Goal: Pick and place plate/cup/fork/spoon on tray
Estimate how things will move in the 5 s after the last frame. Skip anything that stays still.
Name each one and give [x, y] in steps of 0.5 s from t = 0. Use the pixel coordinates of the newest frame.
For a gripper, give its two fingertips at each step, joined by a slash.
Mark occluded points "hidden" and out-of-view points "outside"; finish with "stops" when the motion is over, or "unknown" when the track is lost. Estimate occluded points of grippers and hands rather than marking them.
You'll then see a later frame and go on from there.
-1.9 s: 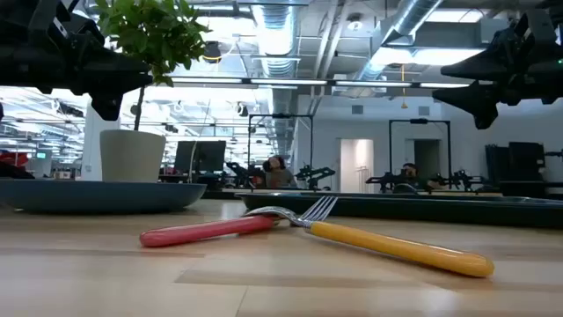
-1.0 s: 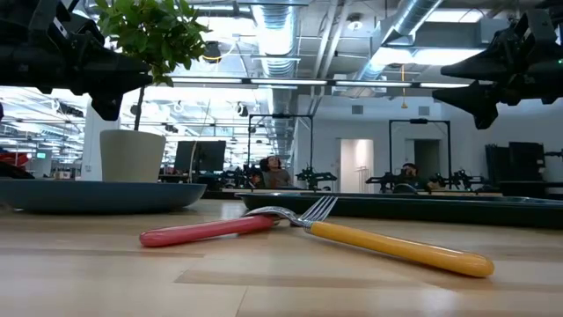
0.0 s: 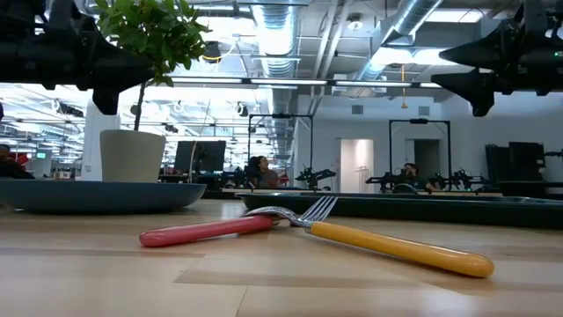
left gripper: [155, 75]/[153, 63] [156, 76]/[155, 62] [156, 72]/[156, 48] [162, 61]/[157, 23] [160, 85]/[165, 50] [158, 98]/[166, 67] [156, 109]/[166, 81] [156, 111]/[166, 84] [155, 114]/[166, 88] stops
right gripper: [431, 78]/[439, 55] [431, 76]/[440, 49] [433, 41]/[438, 11] [401, 40]/[399, 15] [351, 61]/[342, 37] [305, 96]/[292, 70] [276, 129]/[260, 101] [317, 147]/[303, 120] [359, 166]/[346, 140] [362, 166]/[348, 144] [340, 150]/[317, 122]

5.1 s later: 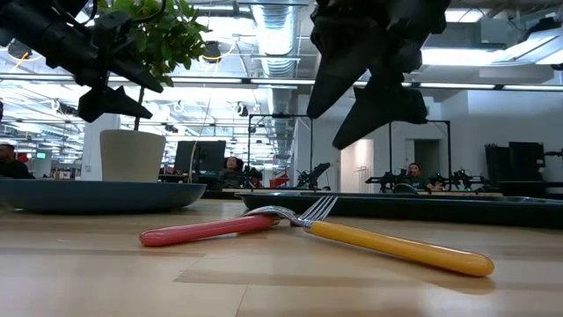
yellow-handled spoon: [378, 241] [378, 241] [378, 241] [386, 238] [392, 235] [393, 221] [380, 180] [347, 28] hidden [480, 60] [472, 127]
red-handled fork: [236, 225] [236, 225] [236, 225] [236, 225] [236, 225] [233, 225] [222, 225] stops
right gripper: [336, 147]/[311, 117] [318, 128]/[288, 87] [304, 122]/[271, 98] [318, 179]/[285, 174] [330, 225]/[300, 233] [329, 220]/[318, 221] [318, 180]/[311, 180] [311, 30]/[304, 29] outside [463, 52]/[459, 48] [464, 121]/[461, 117]

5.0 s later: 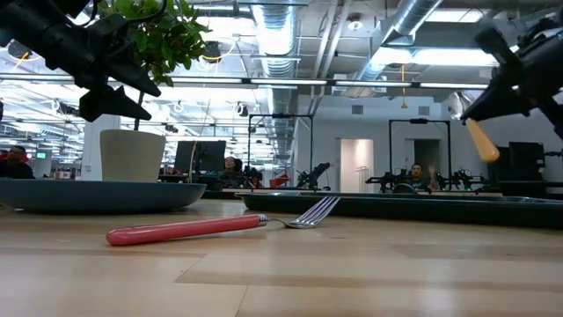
yellow-handled spoon: [472, 127] [448, 126] [381, 119] [327, 133] [288, 151] [286, 171] [293, 176] [297, 180] [296, 186] [295, 192] [295, 196]
right gripper: [464, 121]/[461, 117] [442, 122]/[439, 118] [378, 115]/[375, 111] [325, 128]/[322, 125] [292, 140]/[290, 137] [293, 159]/[290, 157] [296, 171]/[294, 168] [301, 180]/[296, 174] [305, 181]/[296, 172] [308, 182]/[296, 170] [323, 186]/[311, 176]

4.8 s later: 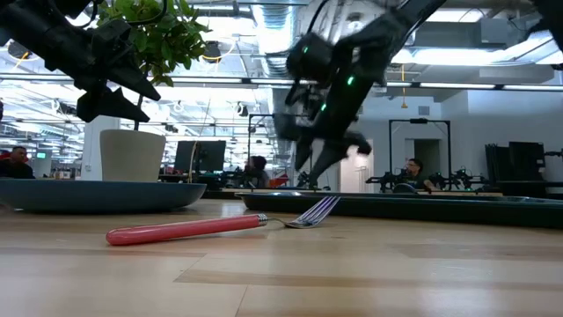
right gripper: [311, 182]/[296, 169] [341, 193]/[332, 187] [355, 199]/[347, 197] [309, 194]/[304, 193] [308, 182]/[304, 180] [316, 179]/[312, 178] [328, 192]/[322, 190] [311, 199]/[305, 197] [290, 196]/[285, 195] [294, 197]/[288, 195] [296, 198]/[291, 196]

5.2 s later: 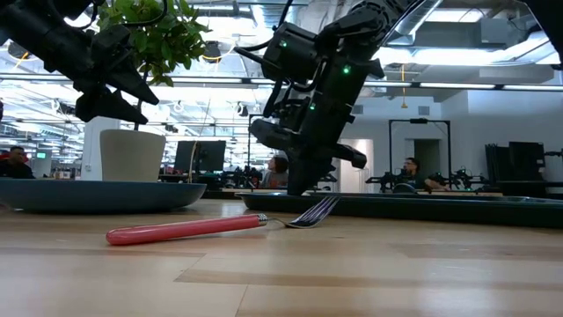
red-handled fork: [222, 225] [222, 225] [222, 225] [222, 225] [222, 225] [222, 225] [222, 225] [222, 225] [222, 225] [211, 224] [228, 208]
right gripper: [296, 198]/[290, 196] [295, 198]/[290, 197] [295, 196]/[289, 195] [289, 188]/[283, 186] [294, 198]/[286, 197] [296, 202]/[288, 201] [303, 203]/[293, 202] [315, 206]/[303, 204] [328, 209]/[312, 205] [322, 207]/[316, 207] [325, 180]/[319, 180]

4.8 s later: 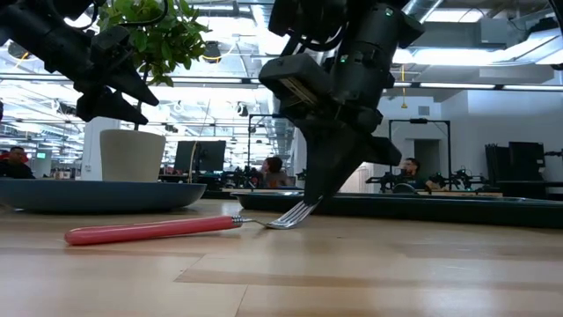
yellow-handled spoon: [297, 195] [297, 195] [297, 195] [285, 195] stops
red-handled fork: [191, 226] [283, 182] [318, 173] [311, 181] [313, 185] [319, 187] [316, 186] [313, 192] [313, 193] [313, 194] [318, 193]
right gripper: [315, 204]/[309, 204] [339, 143]/[334, 143] [349, 138]/[344, 137] [336, 160]/[332, 159] [337, 167]/[334, 167] [343, 171]/[340, 170] [337, 170]/[333, 169] [334, 182]/[331, 181] [333, 187]/[330, 186] [335, 191]/[331, 190] [347, 191]/[343, 189]

